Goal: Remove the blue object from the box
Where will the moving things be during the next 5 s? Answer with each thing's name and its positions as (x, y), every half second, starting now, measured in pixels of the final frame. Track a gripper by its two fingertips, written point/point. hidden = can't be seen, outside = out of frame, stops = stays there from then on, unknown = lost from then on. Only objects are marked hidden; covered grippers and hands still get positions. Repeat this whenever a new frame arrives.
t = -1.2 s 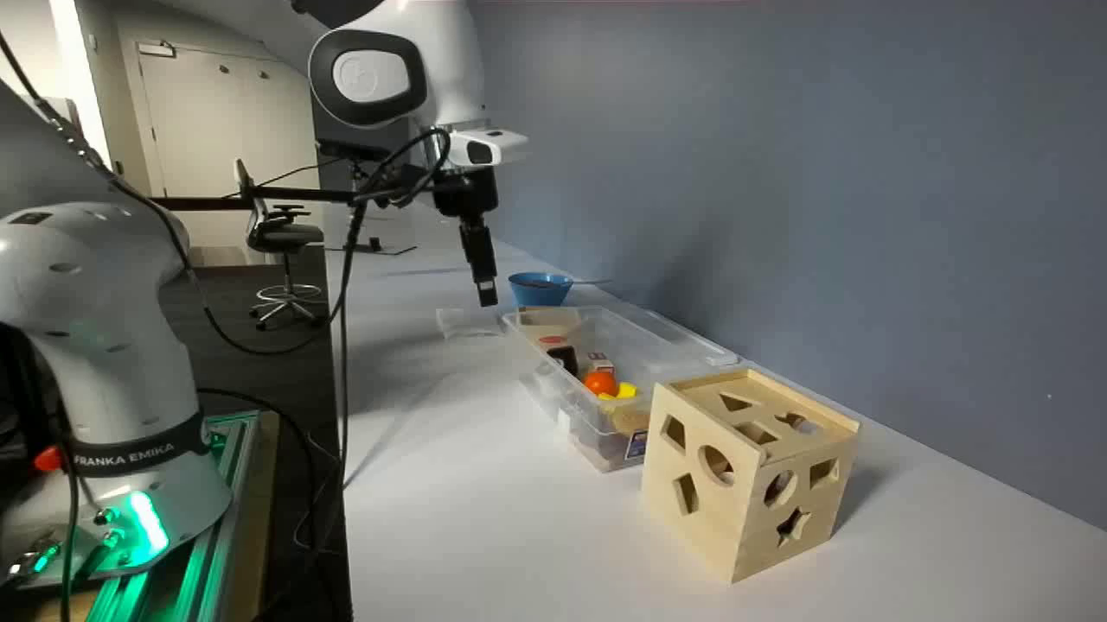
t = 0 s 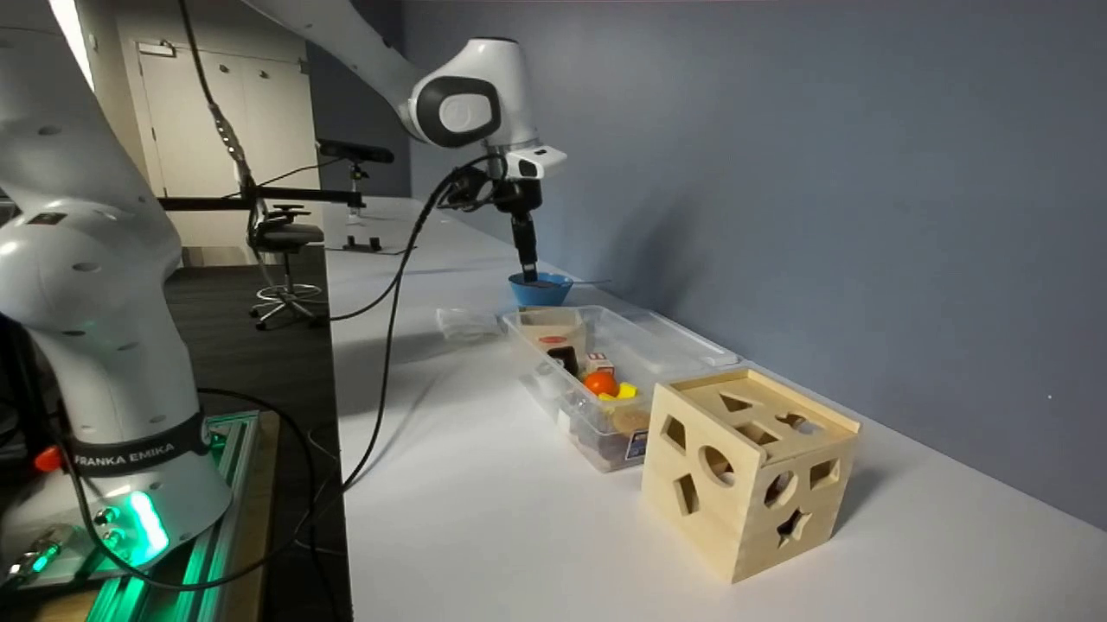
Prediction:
gripper: (531, 280)/(527, 261) (535, 283)/(531, 264) (534, 294)/(533, 276) (539, 306)/(544, 290) (541, 312)/(553, 298) (535, 320)/(560, 308) (536, 341)/(563, 331) (551, 339)/(568, 331) (557, 336)/(566, 331) (561, 297)/(570, 292) (577, 269)/(588, 264)

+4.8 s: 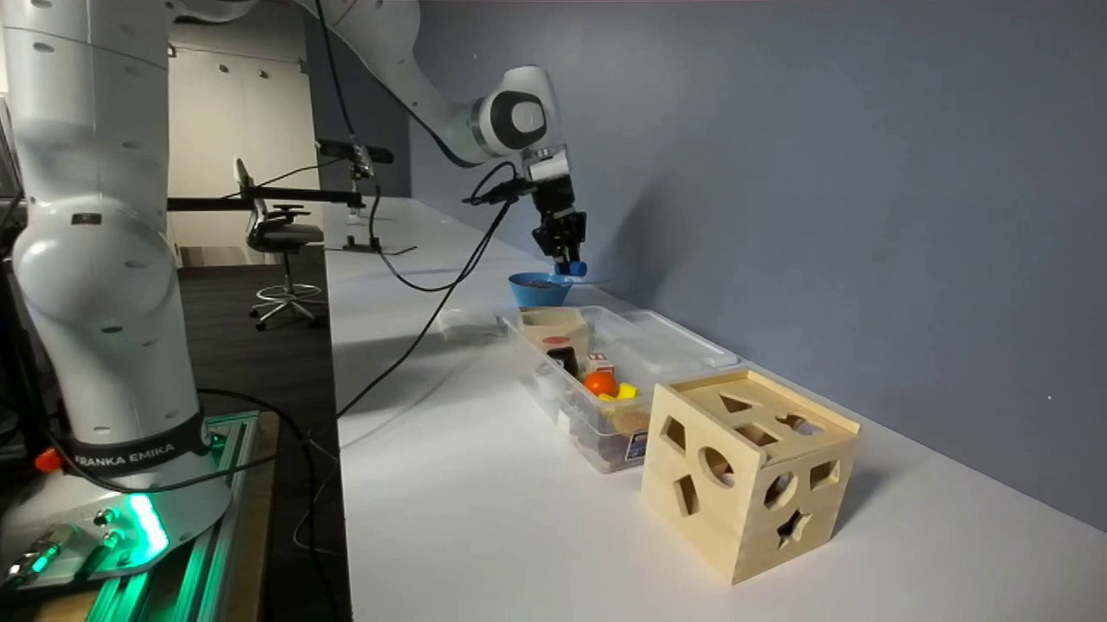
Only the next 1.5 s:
gripper: (567, 272)/(576, 267) (577, 288)/(593, 282) (550, 302)/(589, 292) (534, 275)/(568, 262)

